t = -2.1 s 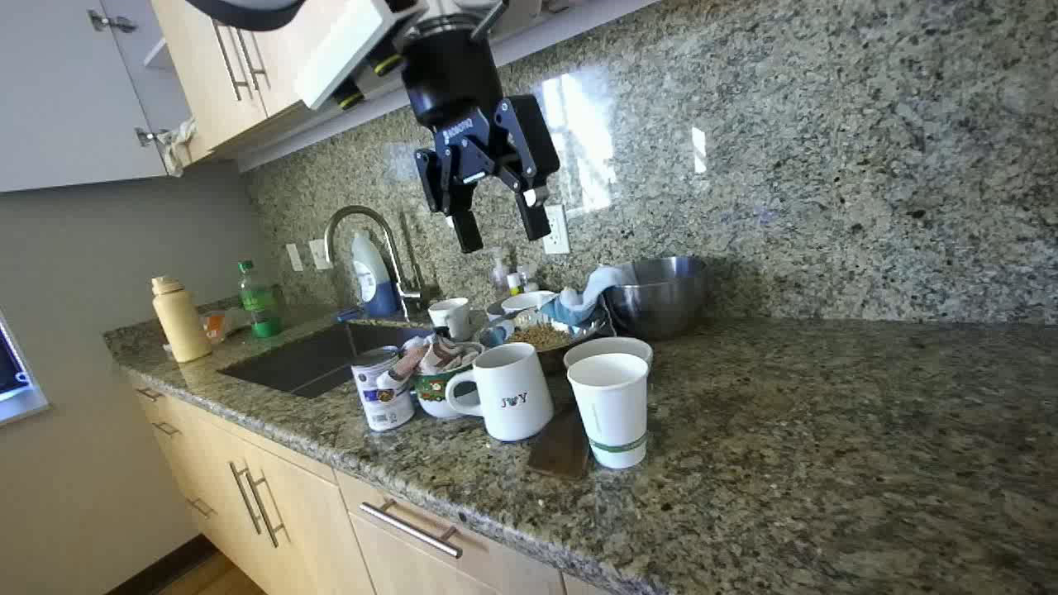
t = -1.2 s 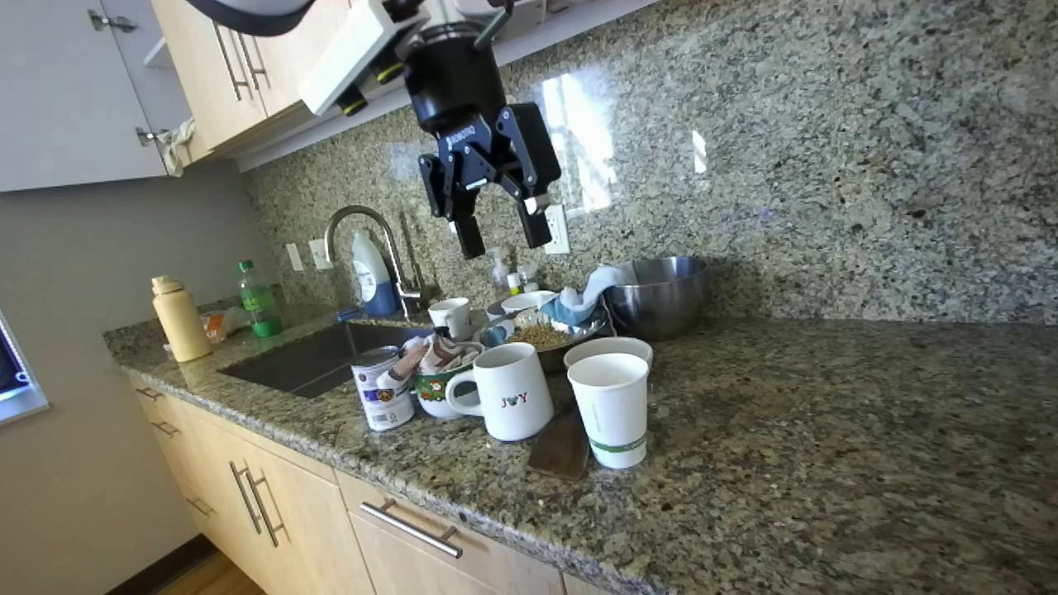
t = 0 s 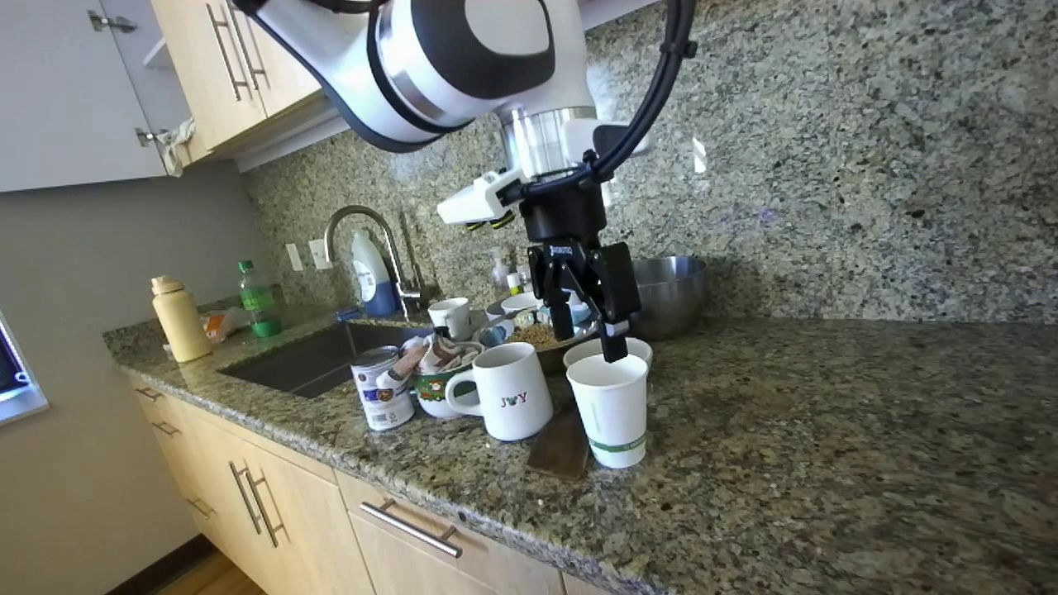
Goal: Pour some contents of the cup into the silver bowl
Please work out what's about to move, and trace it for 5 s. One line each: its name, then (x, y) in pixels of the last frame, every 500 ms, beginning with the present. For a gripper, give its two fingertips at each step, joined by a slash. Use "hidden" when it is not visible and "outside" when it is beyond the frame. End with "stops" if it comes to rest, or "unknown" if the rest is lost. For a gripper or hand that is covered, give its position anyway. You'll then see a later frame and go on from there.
white paper cup with green stripe: (612, 410) (612, 410) (612, 410) (612, 410) (607, 415) (599, 415) (592, 347) (586, 274) (555, 262) (548, 277) (551, 285)
gripper: (615, 357)/(567, 339) (619, 370)/(578, 349) (624, 419)/(588, 388) (631, 443)/(599, 408) (621, 437)/(608, 421) (610, 420)/(610, 420) (612, 367)/(611, 366) (602, 263)/(602, 263) (565, 247)/(564, 247) (557, 264)/(556, 264) (558, 267)/(557, 267)

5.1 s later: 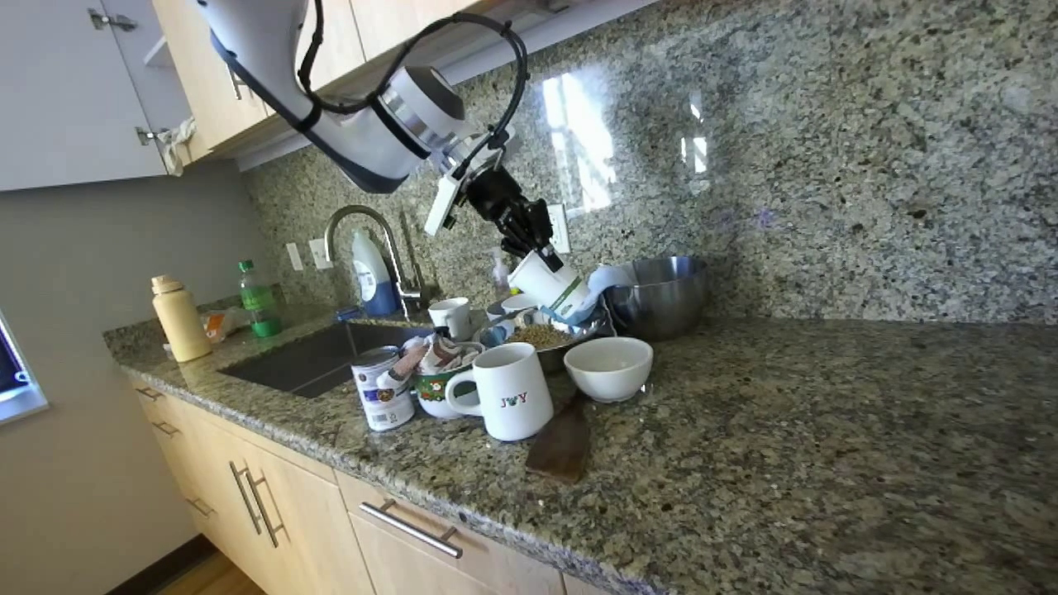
white paper cup with green stripe: (552, 288) (555, 286) (556, 280) (558, 271) (559, 263) (564, 252) (561, 248) (557, 244) (560, 249) (575, 267) (602, 287)
gripper: (557, 269)/(556, 270) (554, 270)/(553, 271) (561, 257)/(561, 258) (558, 252)/(558, 253) (552, 244)/(552, 245) (555, 235)/(555, 235) (548, 234)/(548, 235) (543, 231)/(544, 232) (544, 227)/(544, 227) (563, 254)/(563, 254) (598, 276)/(598, 276)

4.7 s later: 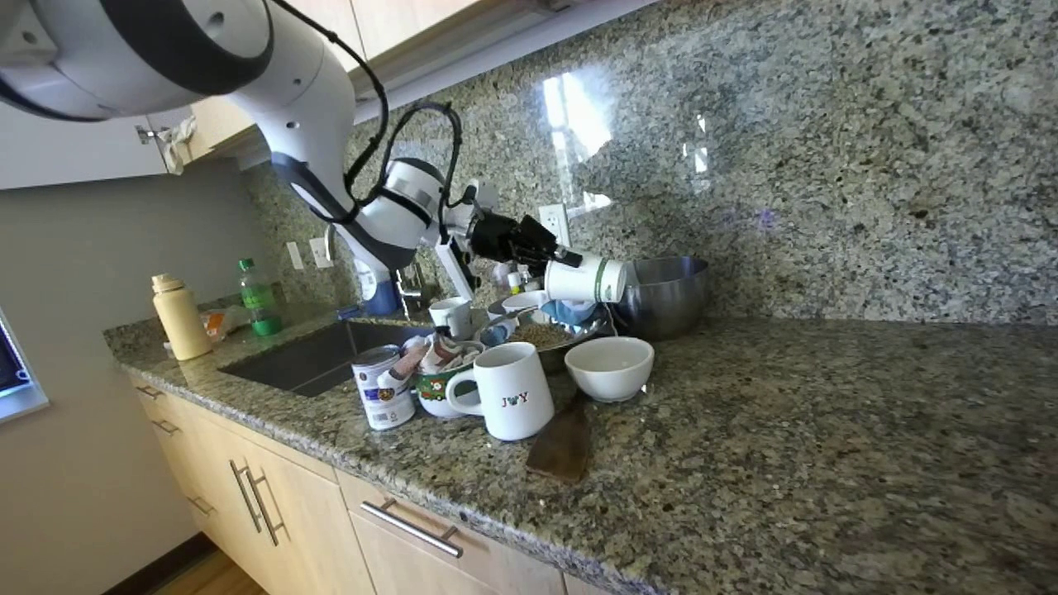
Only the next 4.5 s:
white paper cup with green stripe: (585, 278) (617, 296) (650, 314) (650, 349) (627, 382) (622, 394) stops
gripper: (577, 264)/(577, 265) (624, 283)/(624, 283) (650, 312)/(649, 312) (651, 353)/(651, 352) (629, 387)/(629, 387) (622, 400)/(620, 392) (624, 397)/(615, 372) (627, 366)/(611, 339) (629, 306)/(591, 295) (592, 270)/(535, 270)

